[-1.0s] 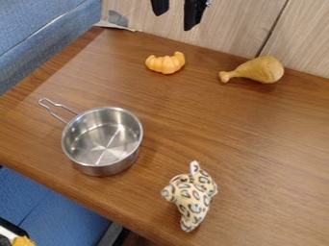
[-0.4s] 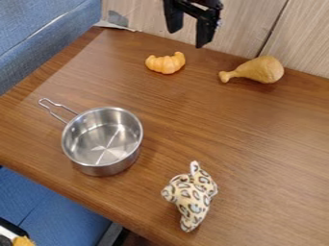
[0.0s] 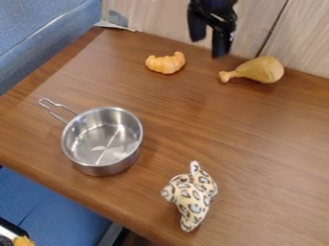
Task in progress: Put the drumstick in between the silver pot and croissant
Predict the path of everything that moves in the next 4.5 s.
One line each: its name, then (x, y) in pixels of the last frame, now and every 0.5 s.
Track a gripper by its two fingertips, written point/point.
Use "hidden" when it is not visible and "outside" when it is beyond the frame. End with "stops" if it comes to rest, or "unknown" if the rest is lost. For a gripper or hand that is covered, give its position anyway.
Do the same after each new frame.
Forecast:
toy chicken drumstick: (257, 70) (257, 70) (257, 70) (261, 72) (266, 65) (257, 42) (204, 25) (144, 54) (115, 74) (116, 76)
black robot gripper: (198, 40)/(220, 56) (218, 55)/(233, 73) (229, 65)/(241, 84) (235, 75)/(244, 89) (237, 70)/(243, 80) (225, 51)/(233, 61) (174, 40)/(185, 49) (117, 68)/(132, 77) (99, 93)/(116, 100) (98, 94)/(118, 100)

